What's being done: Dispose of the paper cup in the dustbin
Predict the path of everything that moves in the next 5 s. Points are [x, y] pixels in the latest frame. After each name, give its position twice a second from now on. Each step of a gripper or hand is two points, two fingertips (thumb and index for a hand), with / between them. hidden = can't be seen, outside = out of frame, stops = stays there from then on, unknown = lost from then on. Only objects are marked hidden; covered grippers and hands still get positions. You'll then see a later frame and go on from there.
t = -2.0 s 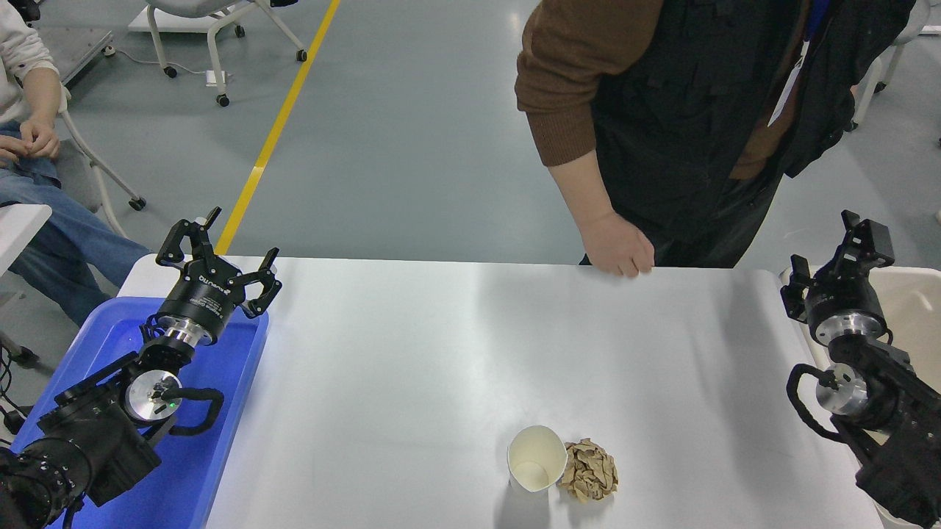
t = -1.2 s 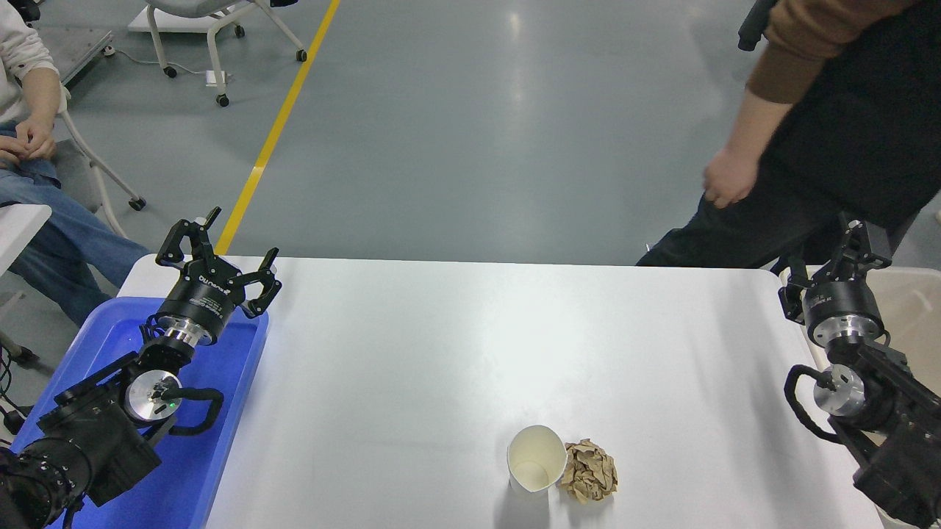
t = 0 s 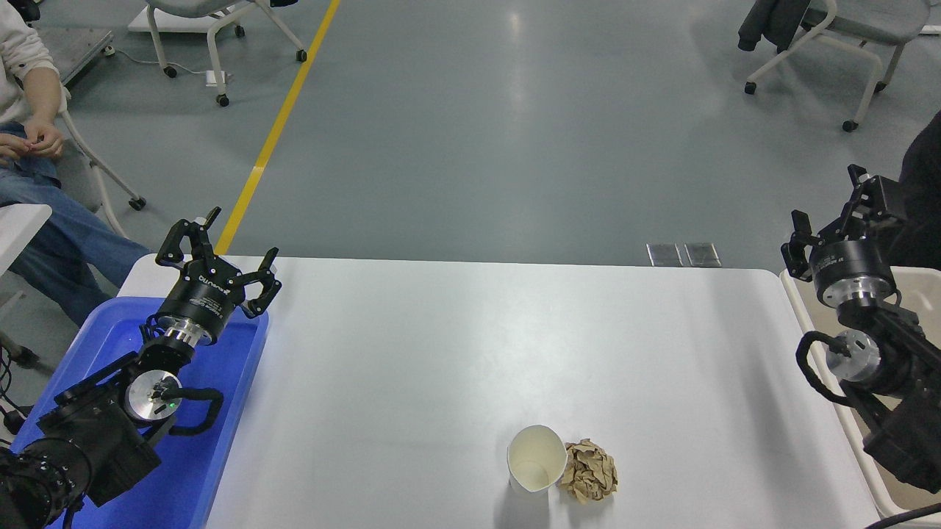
white paper cup: [537, 460] [537, 460] [537, 460] [537, 460] [537, 460] [537, 460] [537, 460] [537, 460] [539, 460] [540, 453] [532, 427]
robot's right gripper: [861, 152]/[805, 195] [786, 68]/[759, 124] [688, 52]/[705, 96] [614, 158]/[655, 167] [572, 297]/[610, 269] [549, 391]/[577, 347] [546, 440]/[570, 391] [542, 452]/[566, 405] [543, 449]/[556, 424] [547, 436]/[547, 436] [535, 424]/[535, 424]

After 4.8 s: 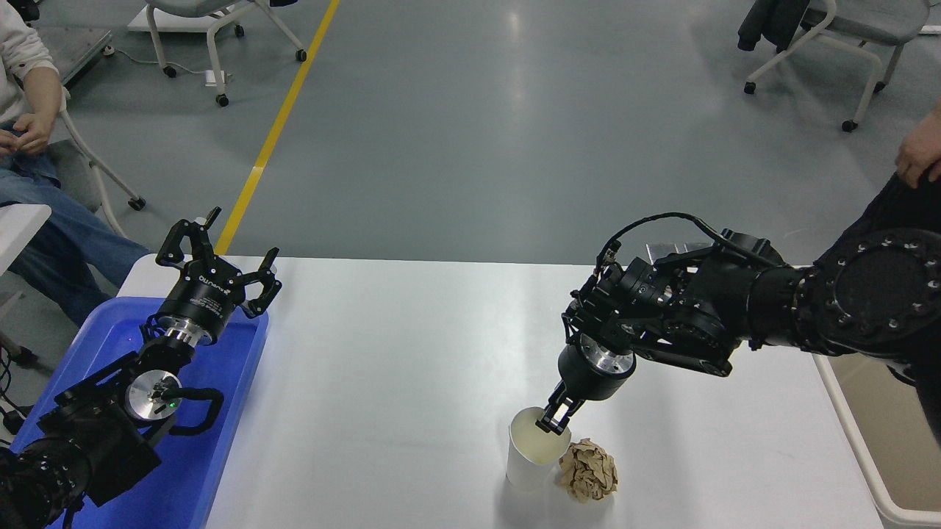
white paper cup: [537, 448] [525, 392] [531, 294] [558, 191] [722, 129] [883, 164] hidden hidden [929, 369] [891, 417] hidden
standing person's hand: [932, 178]/[912, 185] [844, 171]/[827, 178] [836, 176]/[821, 184] [844, 183]/[829, 192] [912, 209]/[903, 212] outside outside outside outside outside outside
robot's right gripper: [542, 434]/[542, 434] [531, 370]/[531, 370] [530, 263]/[530, 263] [568, 184]/[568, 184] [743, 111]/[743, 111] outside outside outside outside outside [934, 283]/outside

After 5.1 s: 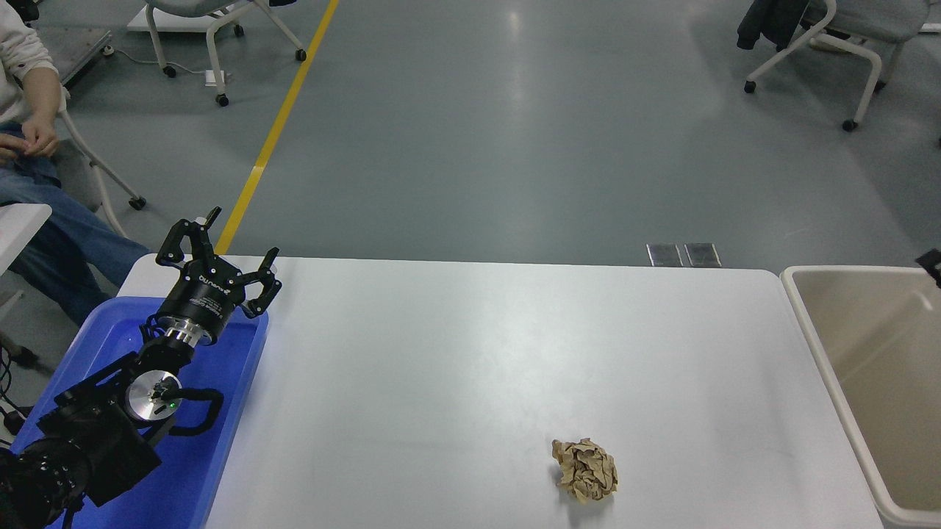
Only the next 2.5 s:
robot's right gripper: [937, 260]/outside [913, 153]/[906, 215] [898, 13]/[845, 82] [874, 75]/[805, 121] [840, 140]/[777, 177] unknown

